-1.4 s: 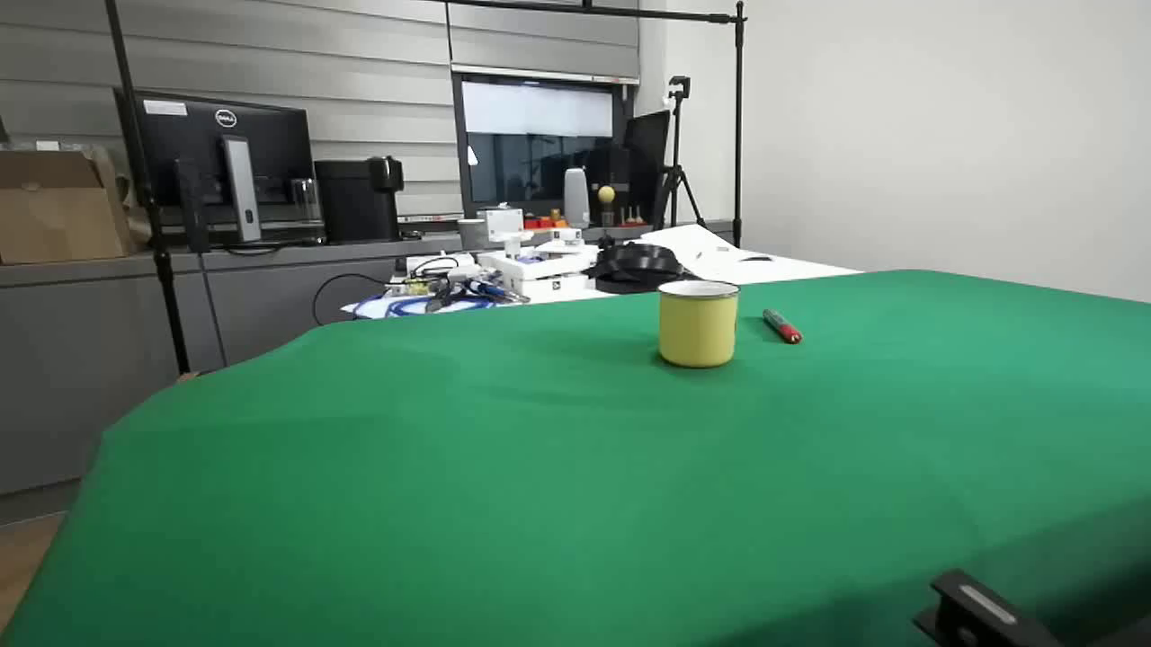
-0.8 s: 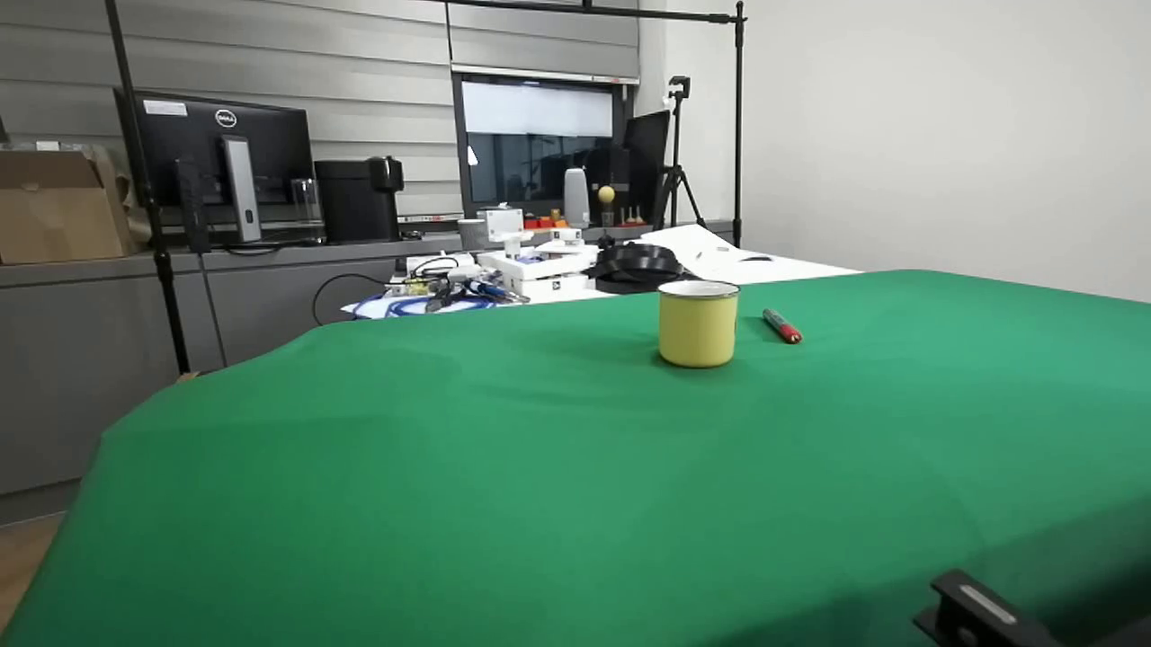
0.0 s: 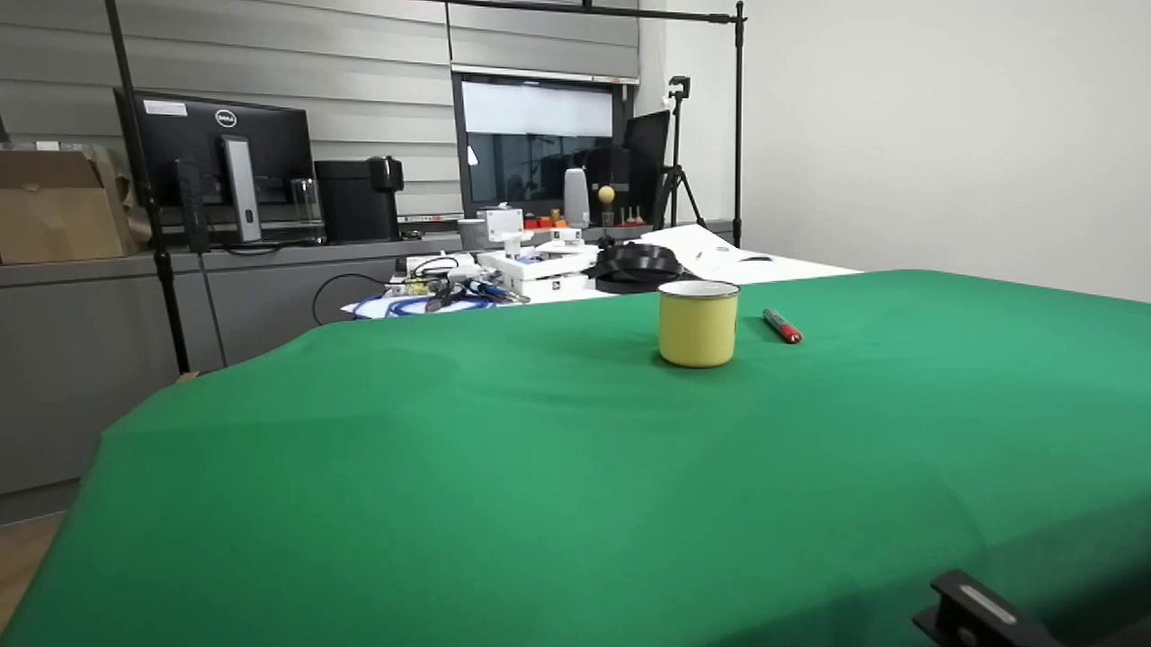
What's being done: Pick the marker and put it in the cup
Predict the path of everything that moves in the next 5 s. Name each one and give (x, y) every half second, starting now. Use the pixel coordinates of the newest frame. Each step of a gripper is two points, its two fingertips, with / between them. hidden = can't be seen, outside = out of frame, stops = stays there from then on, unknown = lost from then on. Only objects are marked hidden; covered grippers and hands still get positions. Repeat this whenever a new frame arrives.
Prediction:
gripper: outside (895, 21)/(811, 15) (842, 92)/(769, 95) (845, 143)/(778, 150) (837, 153)/(771, 160) (837, 156)/(771, 164) (838, 190)/(770, 194) (839, 238)/(771, 240) (808, 275)/(742, 272) (806, 290)/(740, 287) (821, 291)/(755, 289)

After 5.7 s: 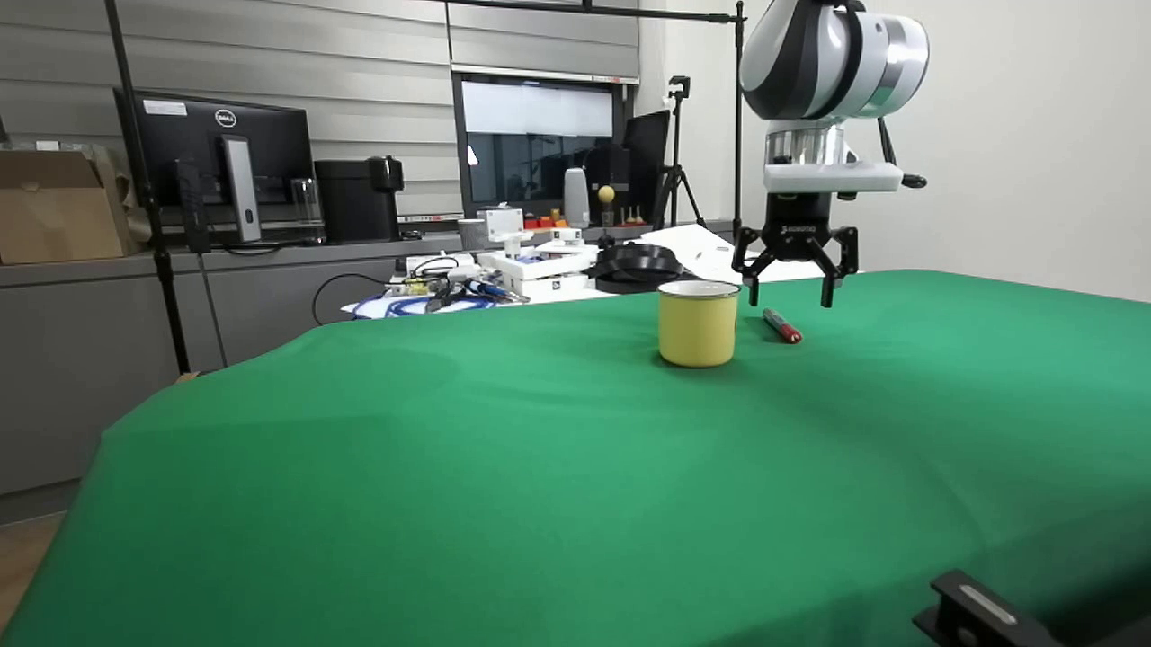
gripper: (822, 305)/(756, 304) (819, 314)/(753, 313) (814, 322)/(755, 322) (795, 329)/(771, 329) (783, 324)/(783, 324) (808, 314)/(791, 315) (829, 316)/(778, 319) (818, 325)/(777, 327) (802, 327)/(790, 328) (822, 327)/(777, 330) (811, 332)/(785, 334)

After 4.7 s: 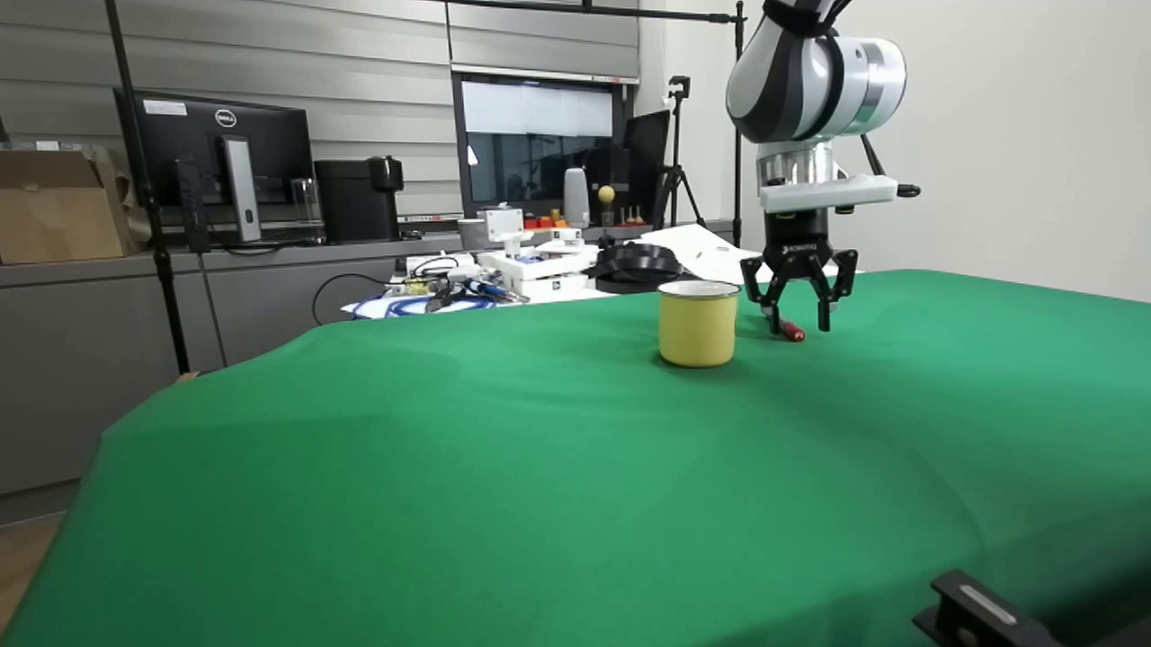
marker with red cap: (784, 323) (790, 322) (793, 295) (807, 265) (817, 233) (816, 217) (805, 215) (797, 214) (797, 216) (794, 220) (778, 221)
gripper: (822, 329)/(776, 332) (805, 332)/(790, 333) (806, 302)/(791, 303) (817, 263)/(800, 266) (826, 214)/(807, 218) (823, 192)/(804, 197) (814, 185)/(794, 191) (805, 184)/(786, 188) (805, 185)/(786, 189) (806, 185)/(786, 190) (789, 197)/(769, 202)

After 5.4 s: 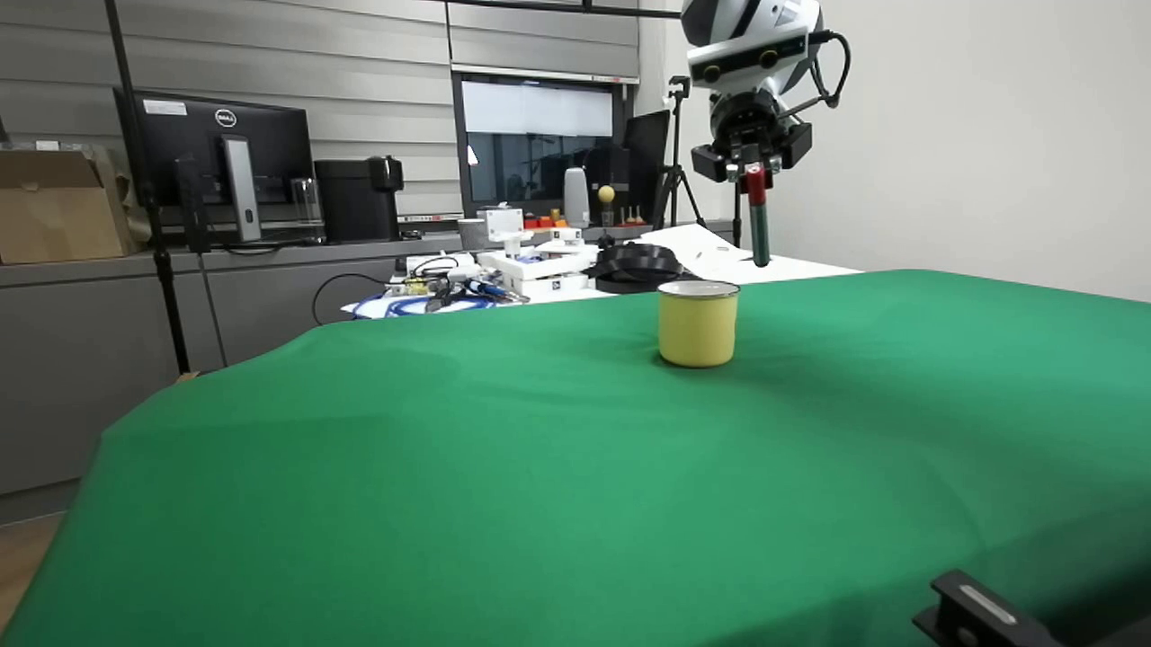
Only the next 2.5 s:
marker with red cap: (757, 219) (732, 220) (707, 226) (695, 262) (700, 311) (700, 311)
gripper: (766, 186)/(746, 189) (735, 170)/(716, 173) (714, 192)/(694, 195) (698, 228)/(680, 230) (705, 206)/(652, 210) (741, 152)/(657, 160)

